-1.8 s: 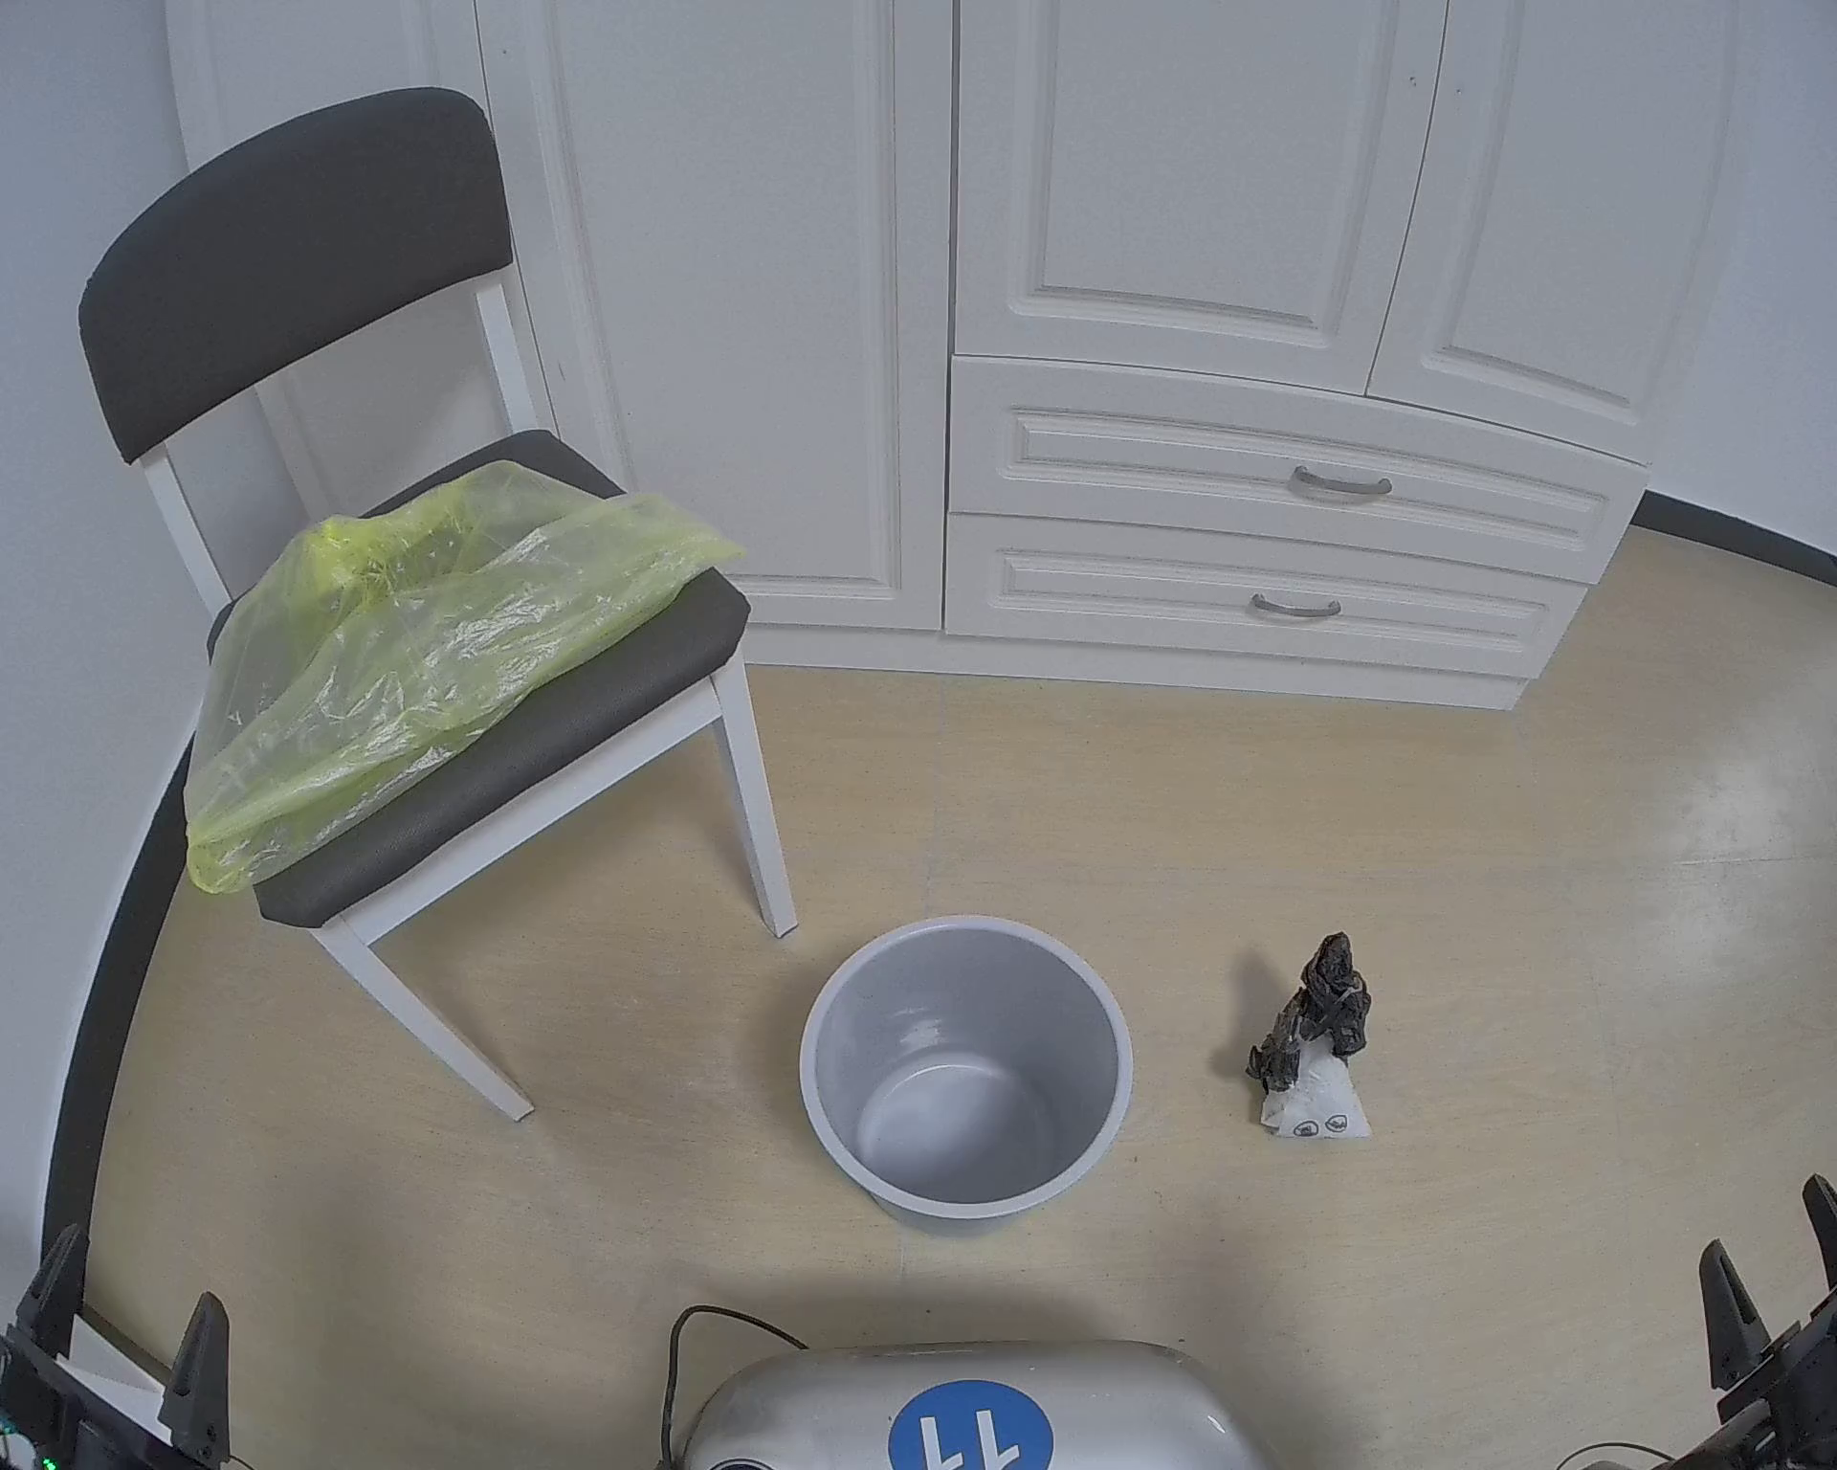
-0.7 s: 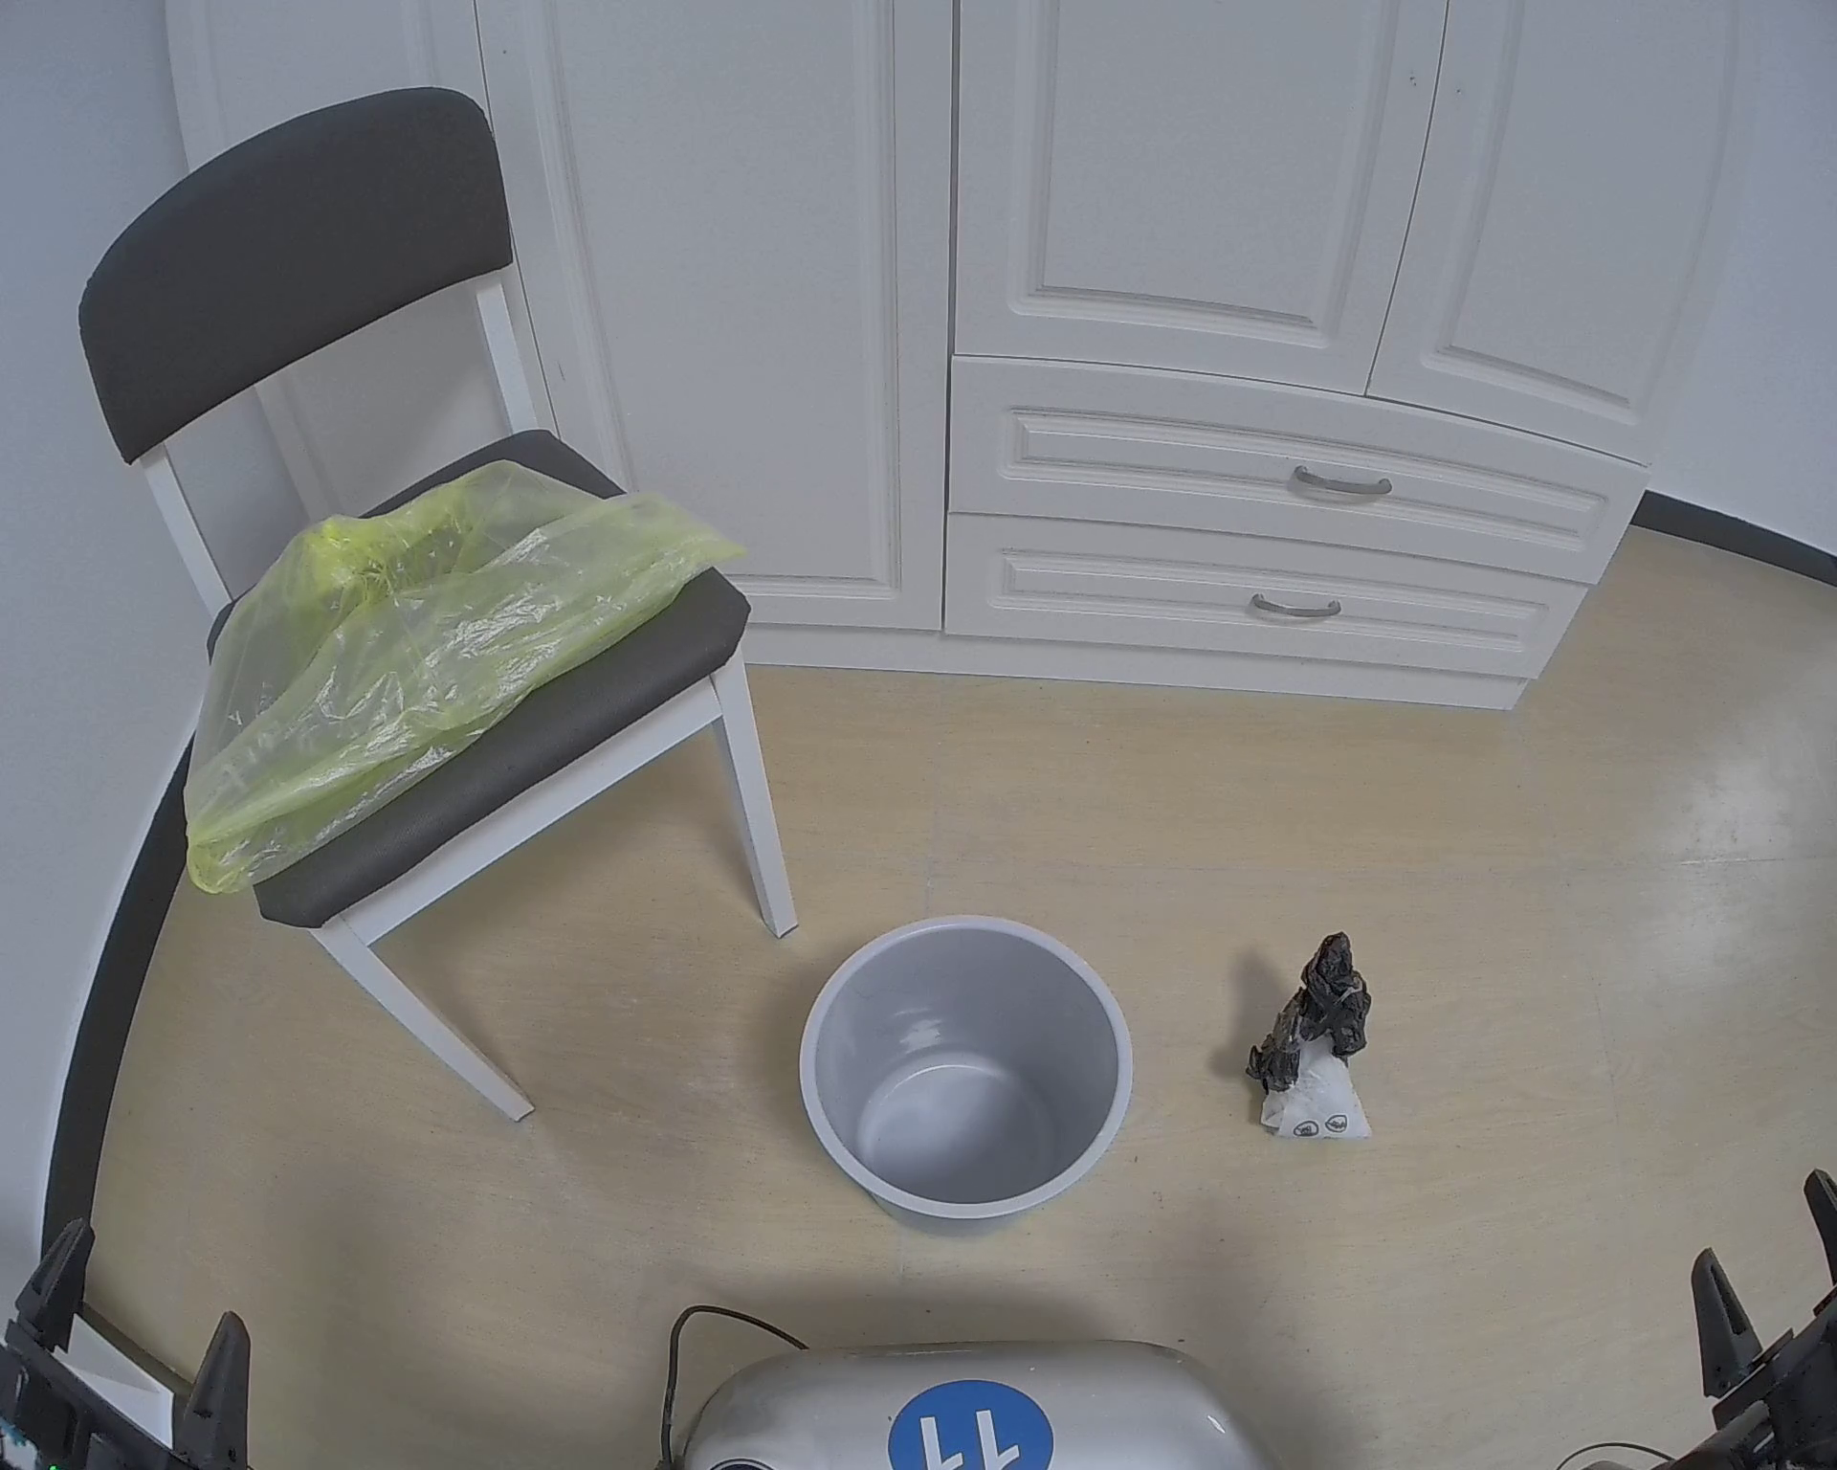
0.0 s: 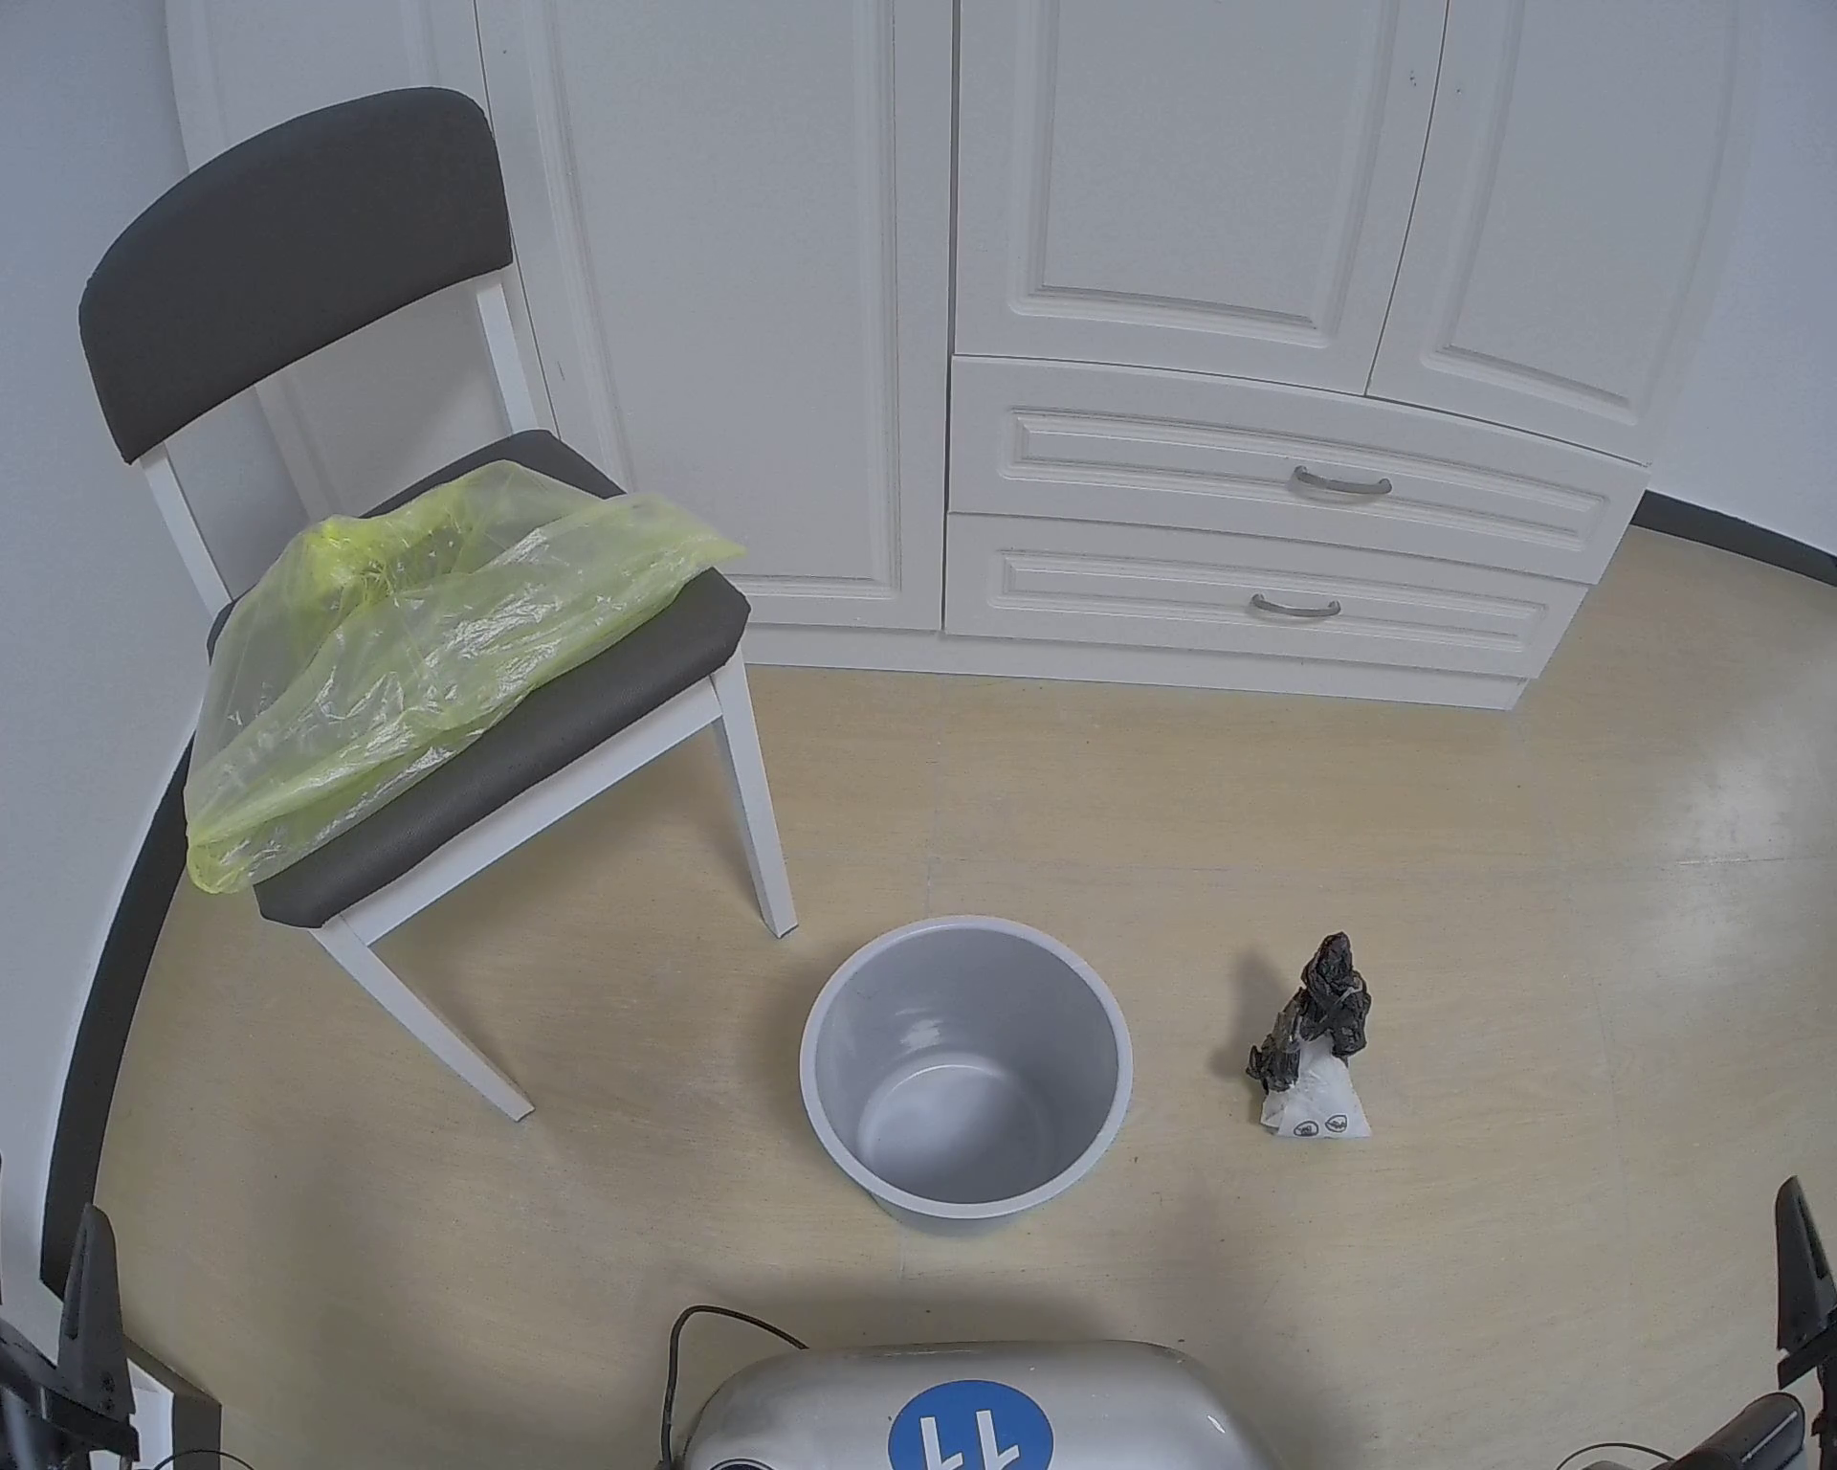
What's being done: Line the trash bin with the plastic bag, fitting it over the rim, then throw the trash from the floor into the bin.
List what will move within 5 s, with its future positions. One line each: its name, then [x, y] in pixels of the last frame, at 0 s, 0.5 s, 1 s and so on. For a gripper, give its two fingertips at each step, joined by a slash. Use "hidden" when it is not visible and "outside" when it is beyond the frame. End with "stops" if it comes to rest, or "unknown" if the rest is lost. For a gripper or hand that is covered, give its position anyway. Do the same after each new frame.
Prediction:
robot's left gripper: outside/[94, 1208] [58, 1231]/[186, 1331] [59, 1094]/[185, 1159] [85, 960]/[225, 1008] [144, 845]/[282, 917] [215, 744]/[338, 819] [215, 712]/[331, 776] [228, 715]/[343, 779] [238, 698]/[351, 768] [276, 721]/[325, 752] [305, 711]/[312, 716]
robot's right gripper: [1791, 1182]/outside [1738, 1250]/[1831, 1146] [1734, 1030]/[1823, 957] [1653, 837]/[1752, 811] [1565, 738]/[1666, 746] [1549, 731]/[1656, 746] [1549, 728]/[1656, 745] [1551, 726]/[1658, 743] [1554, 723]/[1660, 741] [1555, 722]/[1661, 740] [1541, 735]/[1650, 749]

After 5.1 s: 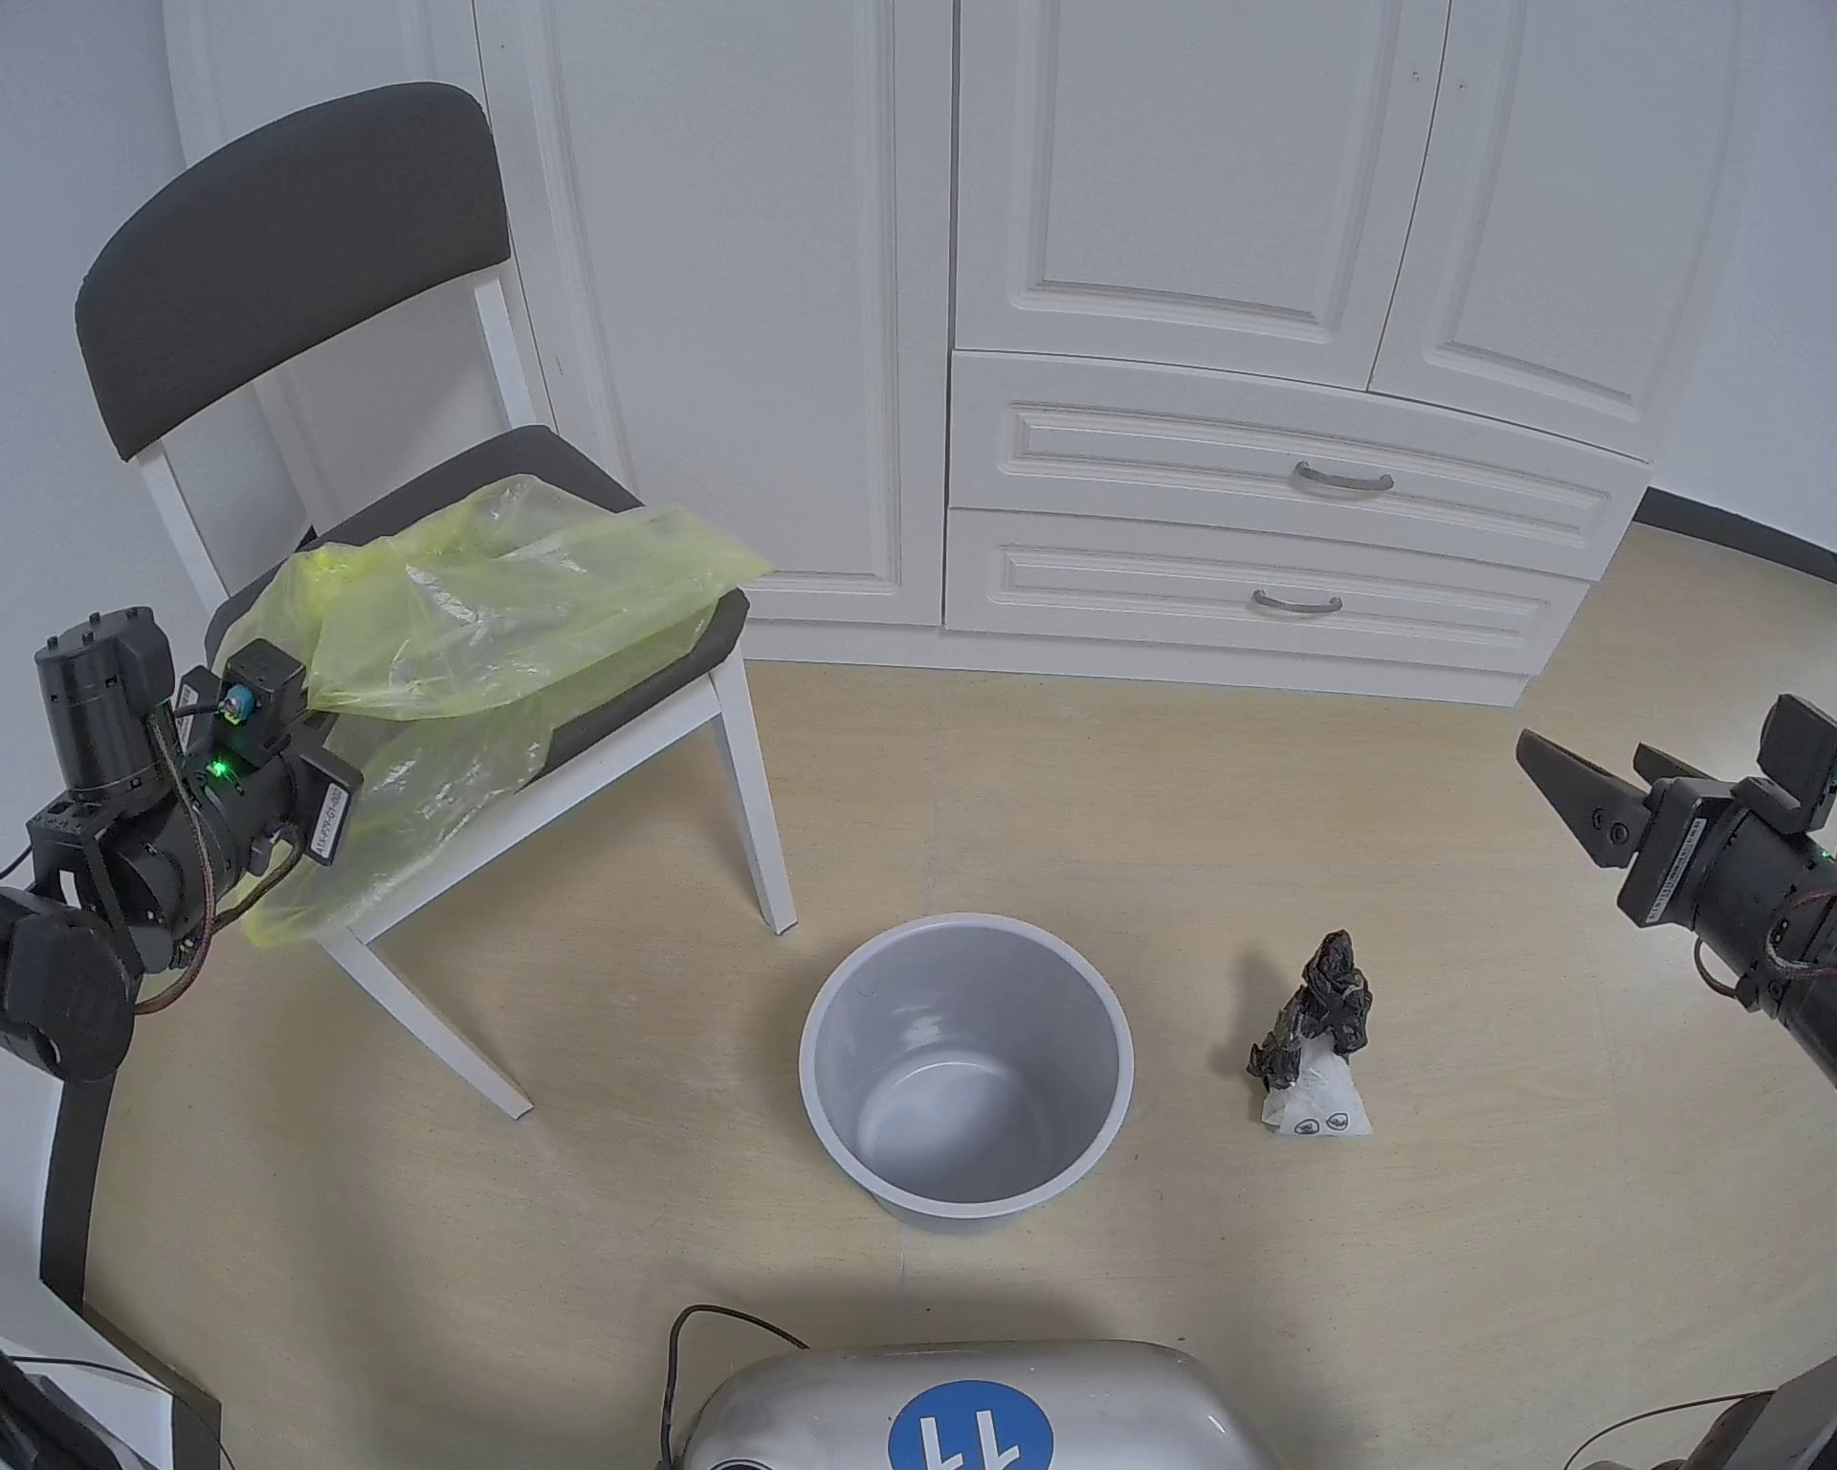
yellow plastic bag: [465, 683] [612, 710] [735, 717] [823, 694] [824, 694] [802, 700] [803, 703] [837, 701] [871, 698] [916, 703] [968, 711]
robot's left gripper: [327, 695]/[334, 700] [552, 583]/[562, 586] [673, 417]/[686, 415] [638, 326]/[649, 321] [619, 303]/[630, 297] [634, 282]/[646, 275] [714, 280]/[727, 273] [704, 256]/[717, 249] [705, 244]/[718, 235] [708, 257]/[721, 249] [651, 340]/[663, 334]
robot's right gripper: [1529, 742]/[1639, 755] [1398, 818]/[1525, 806] [1188, 1083]/[1333, 1030] [1039, 1251]/[1186, 1194] [1008, 1273]/[1125, 1247] [1038, 1082]/[1137, 1111] [1001, 1045]/[1100, 1086] [1000, 1003]/[1100, 1053] [1021, 966]/[1104, 1016] [1075, 981]/[1080, 984] [1143, 891]/[1148, 893]

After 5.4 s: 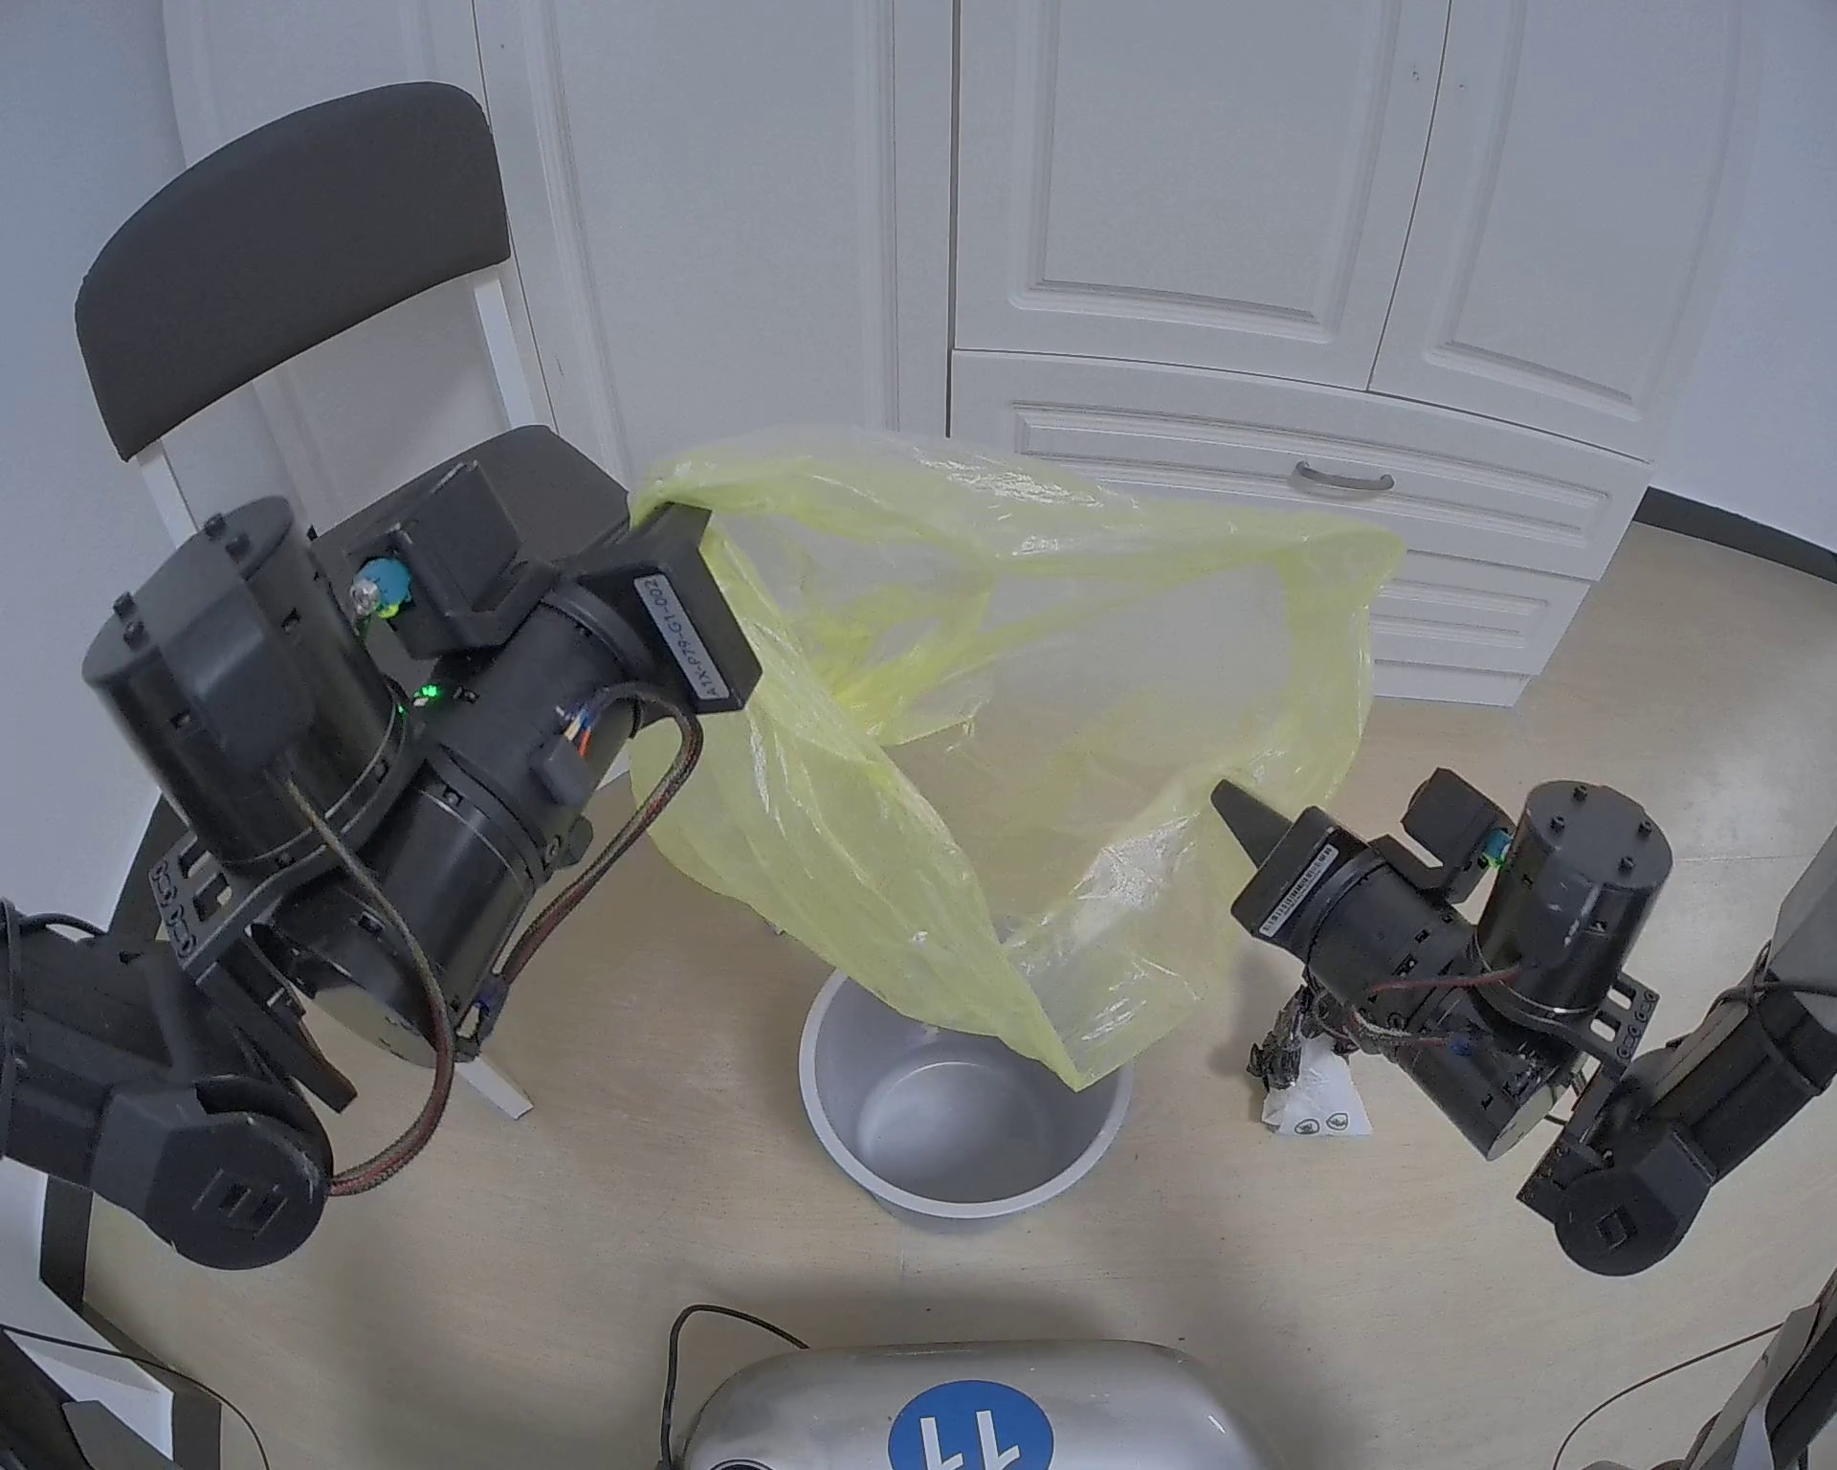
yellow plastic bag: [1010, 718] [1048, 772] [1070, 849] [1061, 951] [1051, 990] [1039, 971] [1015, 972] [1000, 942] [999, 900] [1046, 914] [1070, 920]
robot's left gripper: [683, 498]/[695, 496] [704, 688]/[714, 687] [687, 820]/[696, 822] [664, 843]/[673, 845] [624, 809]/[634, 812] [620, 807]/[629, 810] [603, 809]/[613, 812] [593, 783]/[603, 785] [596, 743]/[605, 745] [707, 758]/[716, 762] [805, 825]/[815, 828]
robot's right gripper: [1224, 795]/[1229, 798] [1314, 760]/[1321, 764] [1324, 772]/[1331, 776] [1358, 997]/[1364, 995] [1431, 1080]/[1439, 1074] [1442, 1080]/[1449, 1075] [1444, 1065]/[1451, 1060] [1409, 976]/[1417, 974] [1397, 983]/[1405, 981] [1360, 948]/[1367, 946] [1327, 885]/[1334, 883]

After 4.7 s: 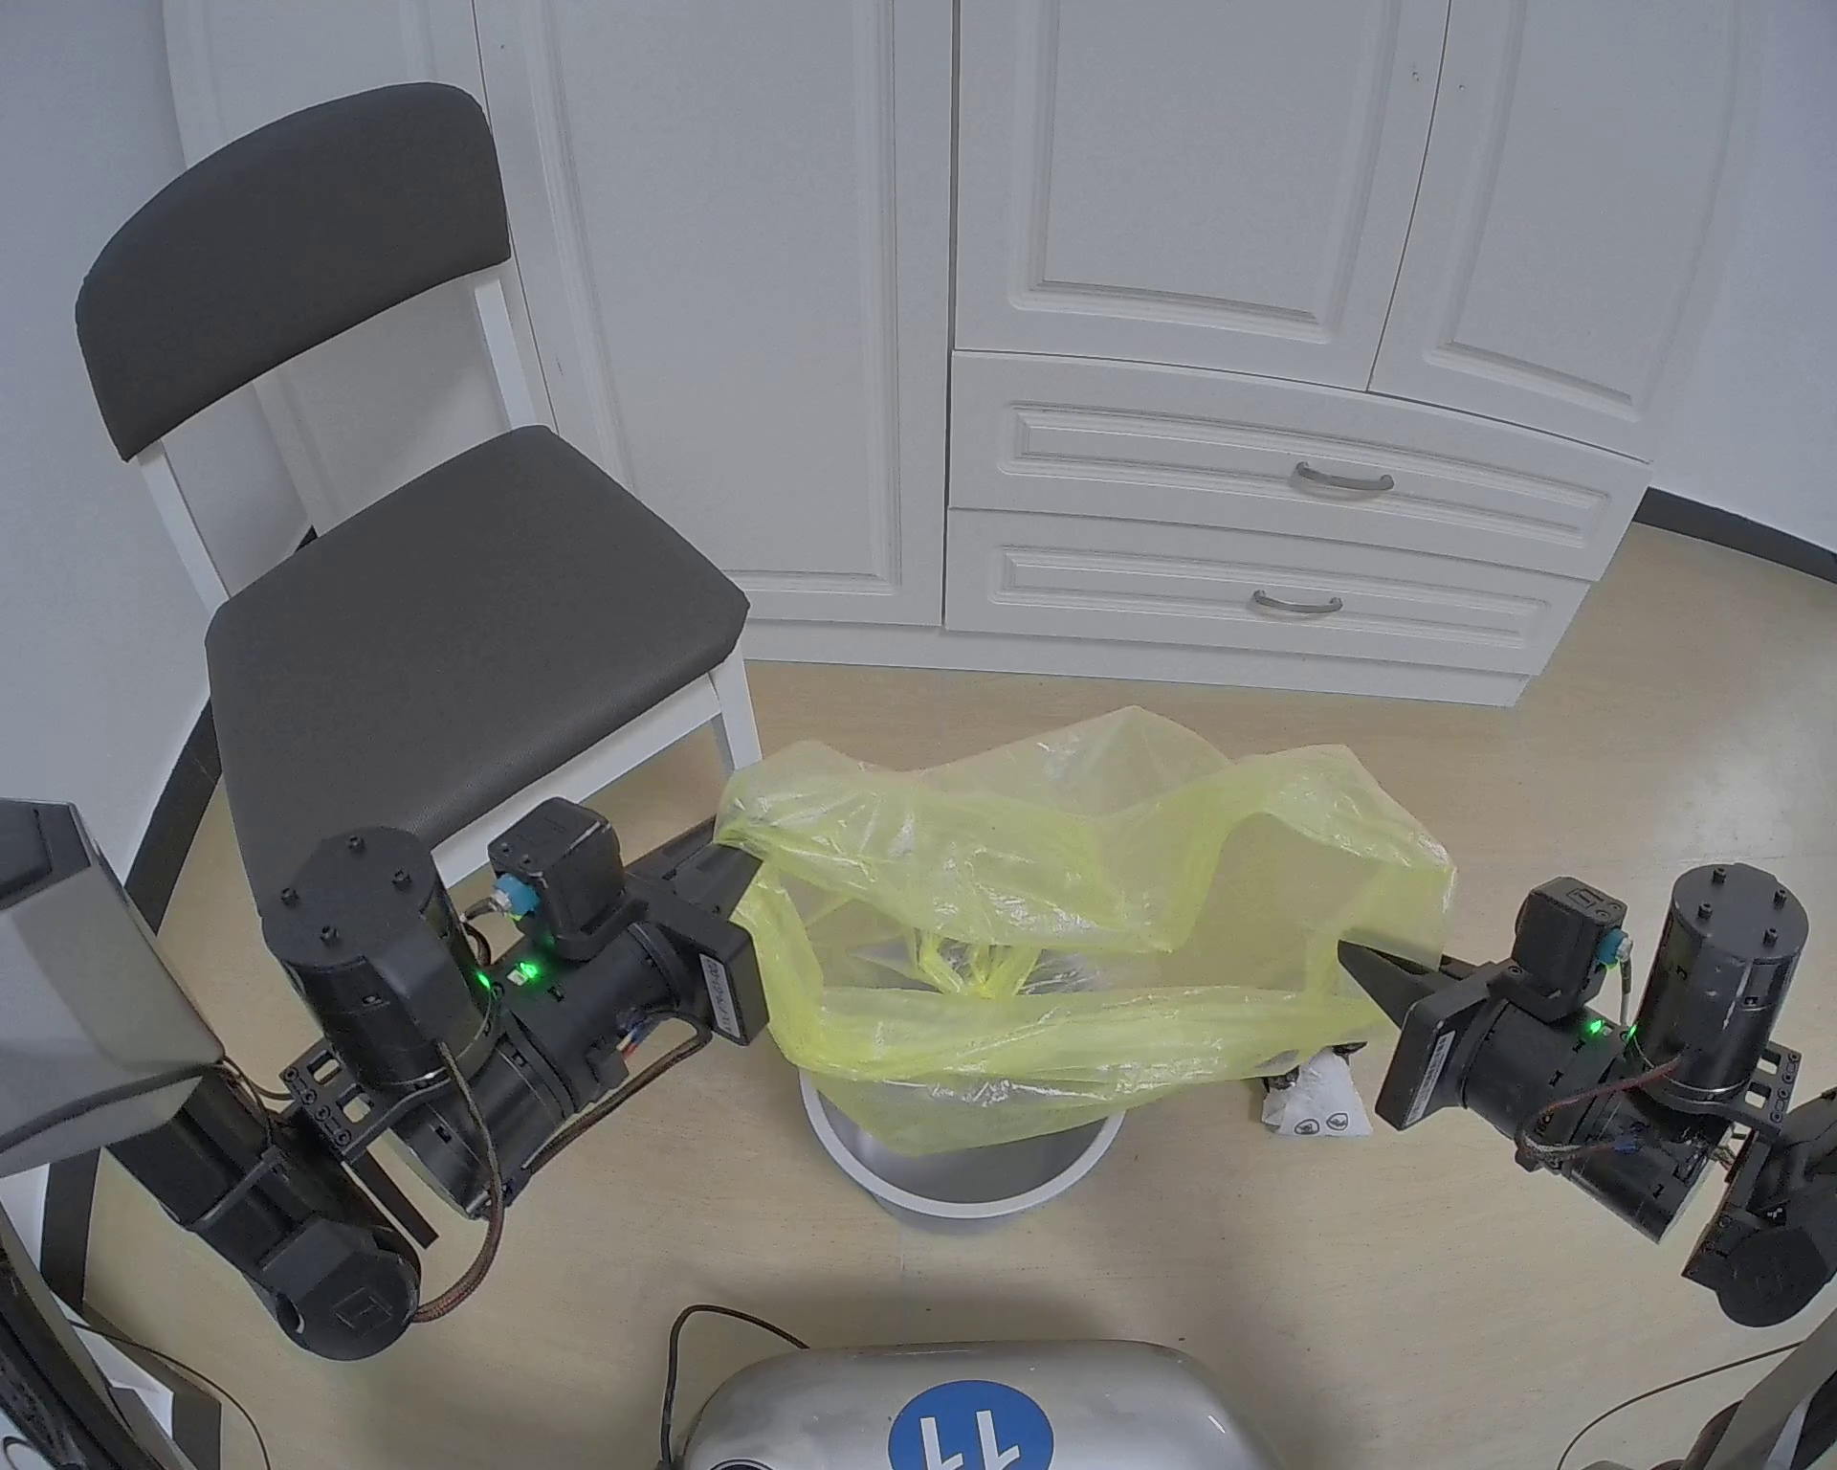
yellow plastic bag: [1074, 927] [1068, 916] [1044, 921] [1033, 895] [1025, 862] [1019, 836] [1011, 829] [1003, 834] [1011, 812] [1019, 790] [1004, 886]
robot's left gripper: [758, 812]/[768, 816] [850, 827]/[859, 830] [914, 835]/[924, 838] [839, 766]/[850, 768] [735, 742]/[745, 744] [678, 746]/[687, 748] [630, 738]/[639, 740] [607, 743]/[615, 746] [635, 741]/[644, 744] [702, 753]/[711, 756] [811, 831]/[821, 835]
robot's right gripper: [1348, 942]/[1355, 940] [1272, 947]/[1278, 945] [1197, 958]/[1204, 957] [1198, 901]/[1205, 900] [1283, 822]/[1291, 823] [1355, 791]/[1362, 791] [1406, 801]/[1413, 801] [1430, 792]/[1436, 792] [1401, 694]/[1407, 693] [1351, 678]/[1358, 677] [1202, 823]/[1209, 820]

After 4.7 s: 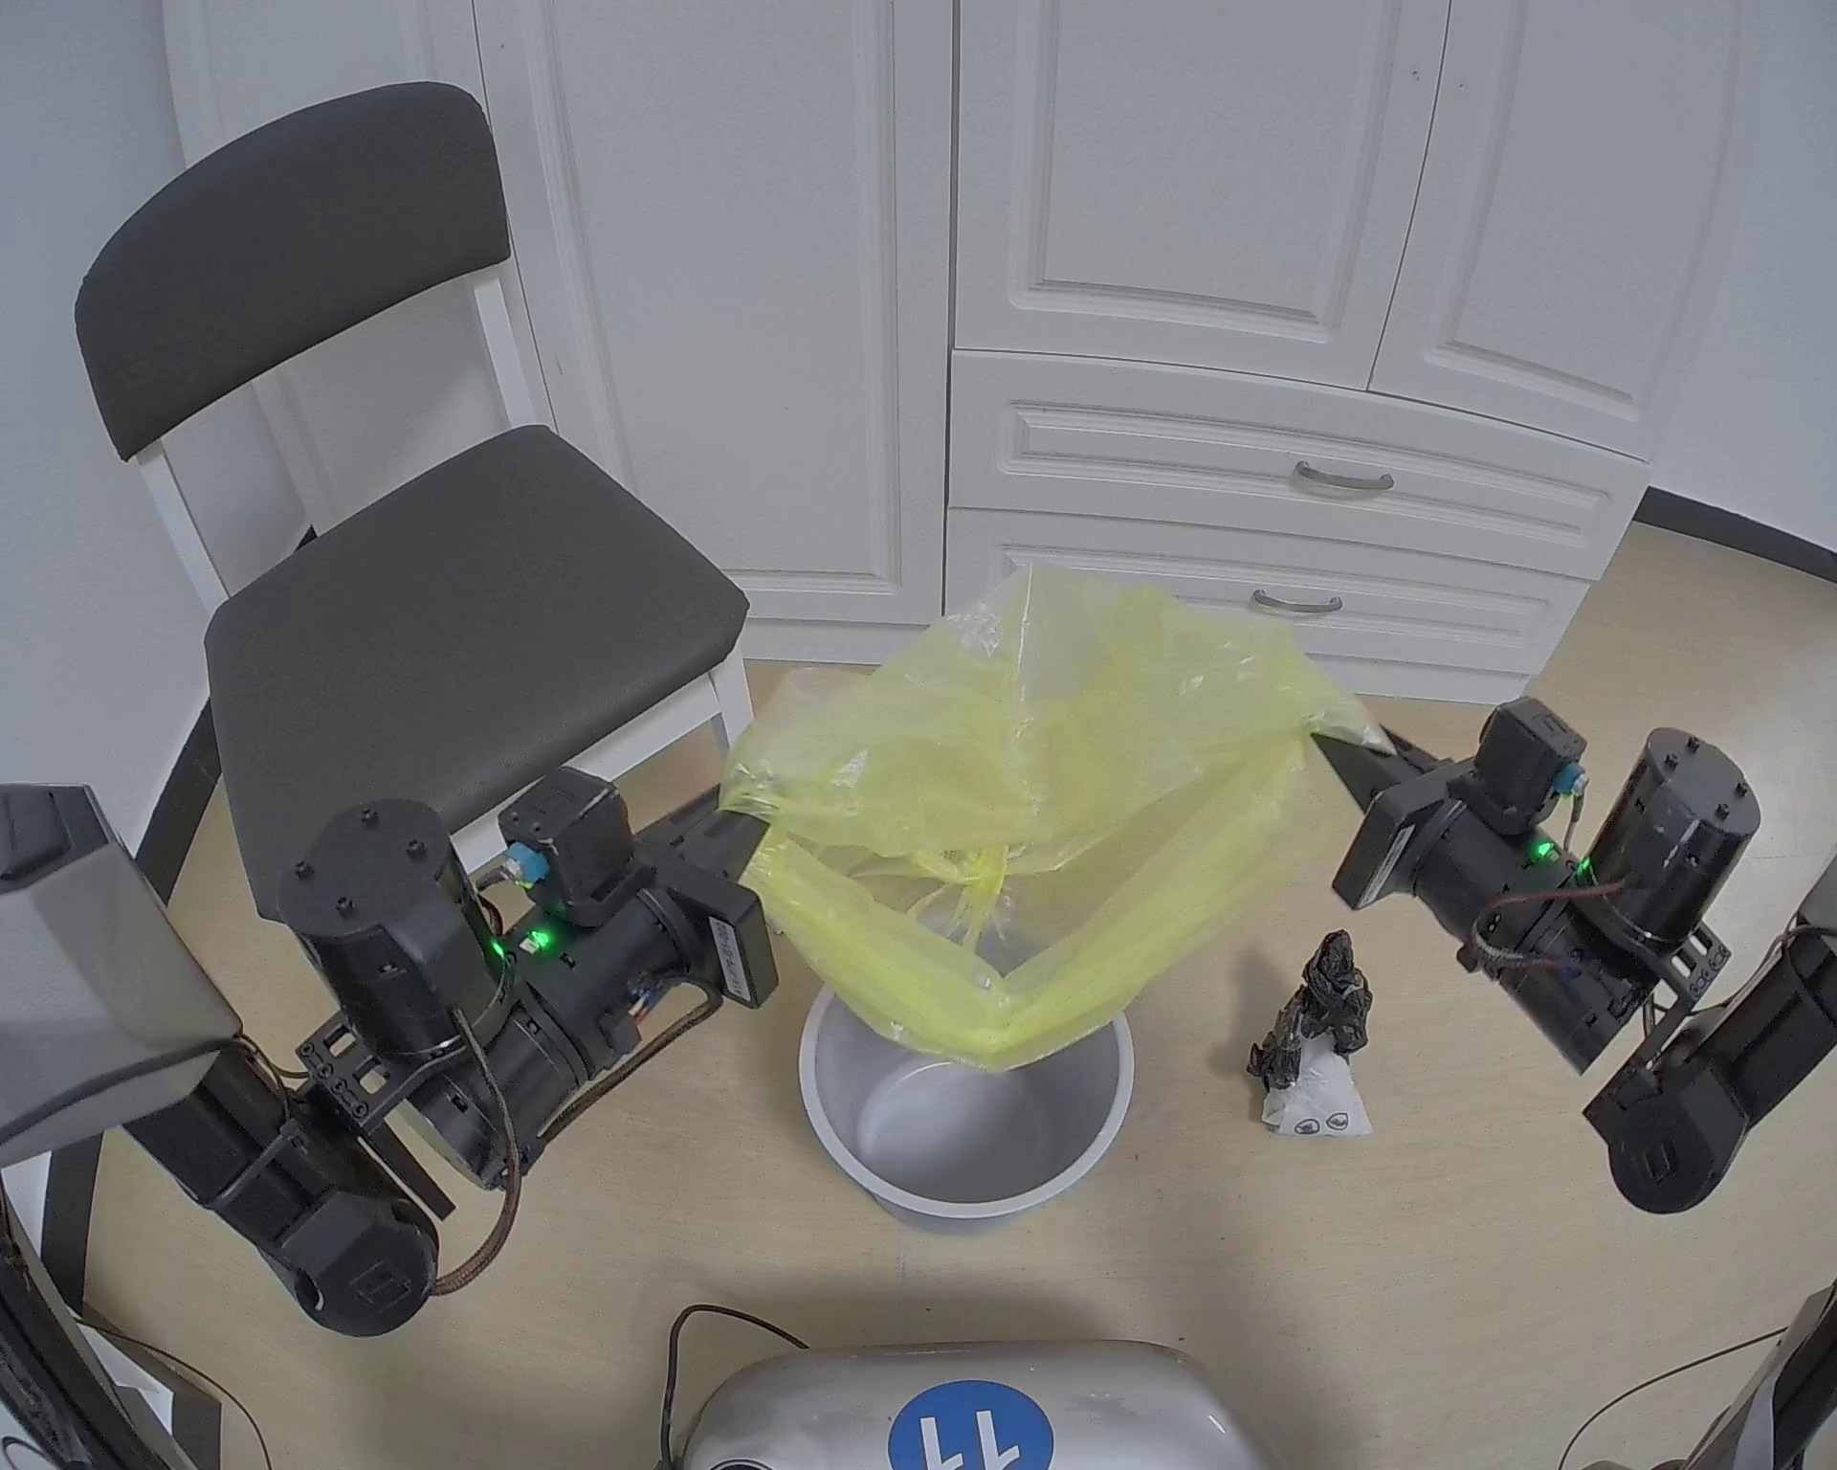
yellow plastic bag: [1033, 807] [985, 940] [958, 1019] [987, 997] [1019, 978] [1000, 1025] [985, 1066] [982, 1059] [985, 1035] stops
robot's left gripper: [764, 779]/[774, 783] [833, 868]/[843, 872] [832, 882]/[841, 886] [915, 854]/[924, 856] [913, 851]/[921, 852] [849, 963]/[857, 966] [816, 1045]/[824, 1049] [825, 991]/[832, 993] [772, 927]/[779, 926] [715, 951]/[722, 951] [670, 994]/[677, 995]
robot's right gripper: [1310, 714]/[1317, 712] [1162, 886]/[1169, 883] [1111, 988]/[1117, 986] [1194, 885]/[1200, 886] [1205, 860]/[1211, 861] [1181, 976]/[1187, 977] [1147, 1046]/[1154, 1046] [1127, 999]/[1133, 1001] [1189, 938]/[1195, 940] [1268, 950]/[1273, 949] [1301, 1048]/[1307, 1046]

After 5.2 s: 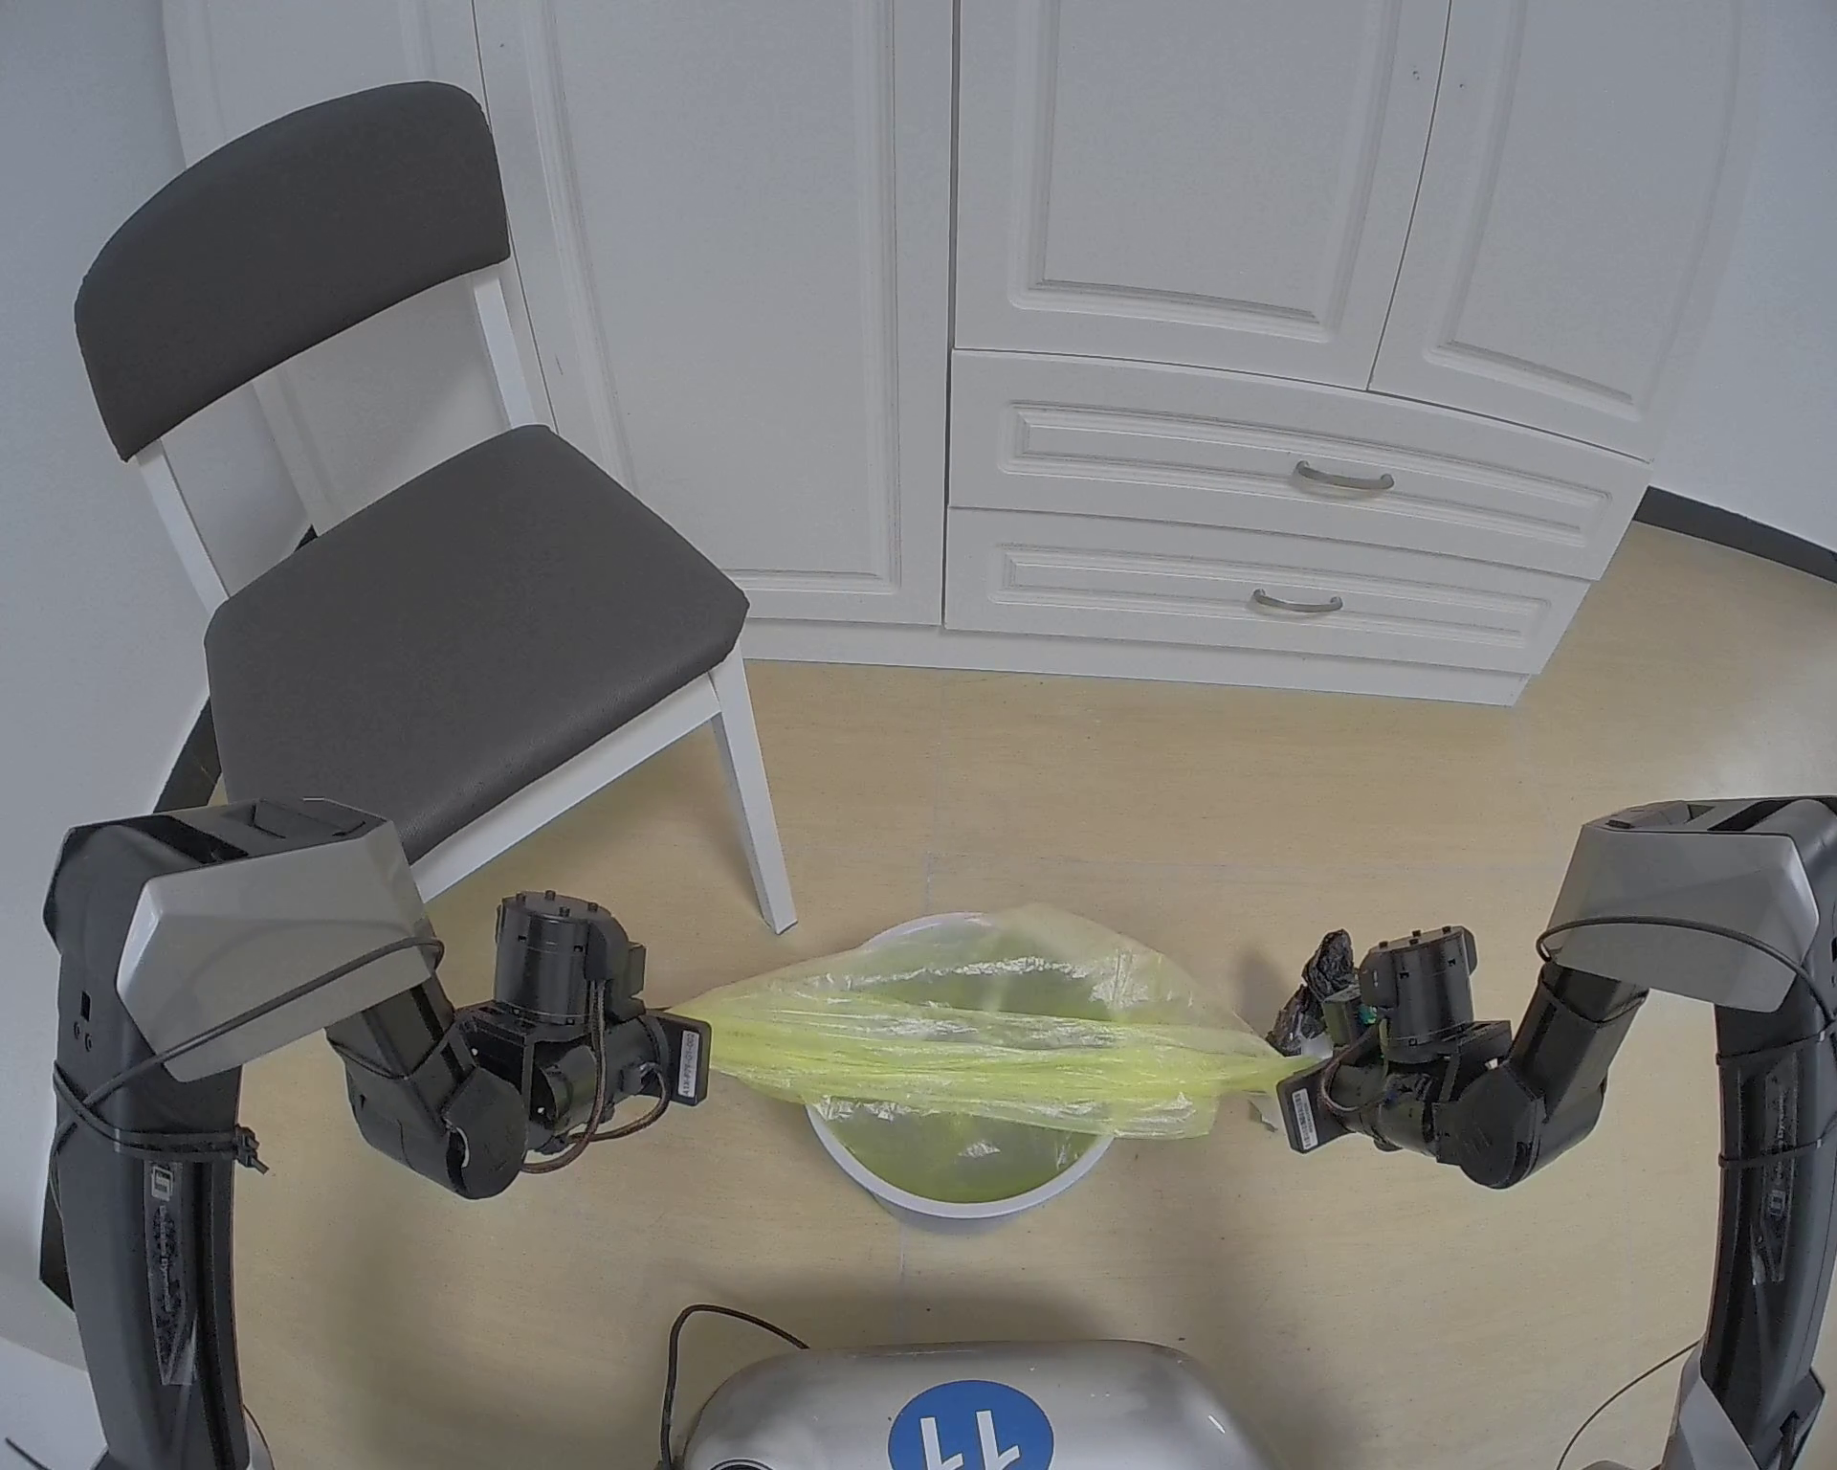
yellow plastic bag: [984, 1045] [999, 1042] [1002, 1019] [1005, 1042] [1015, 1044] [1019, 1076] [1009, 1116] [997, 1121] [1003, 1102] [1014, 1086] [1021, 1074]
robot's left gripper: [675, 1015]/[682, 1017] [696, 974]/[704, 976] [686, 970]/[693, 970] [678, 1020]/[684, 1022] [699, 1040]/[705, 1043] [734, 1053]/[740, 1055] [690, 1121]/[696, 1124] [685, 1109]/[691, 1111] [702, 1101]/[708, 1104] [699, 1100]/[705, 1103] [727, 1110]/[734, 1113]
robot's right gripper: [1306, 1072]/[1312, 1070] [1300, 1025]/[1306, 1023] [1354, 989]/[1359, 987] [1359, 1021]/[1365, 1019] [1347, 1060]/[1352, 1057] [1340, 1073]/[1345, 1070] [1342, 1146]/[1347, 1142] [1321, 1140]/[1326, 1136] [1325, 1123]/[1338, 1115] [1292, 1134]/[1386, 1051] [1292, 1129]/[1376, 1031]

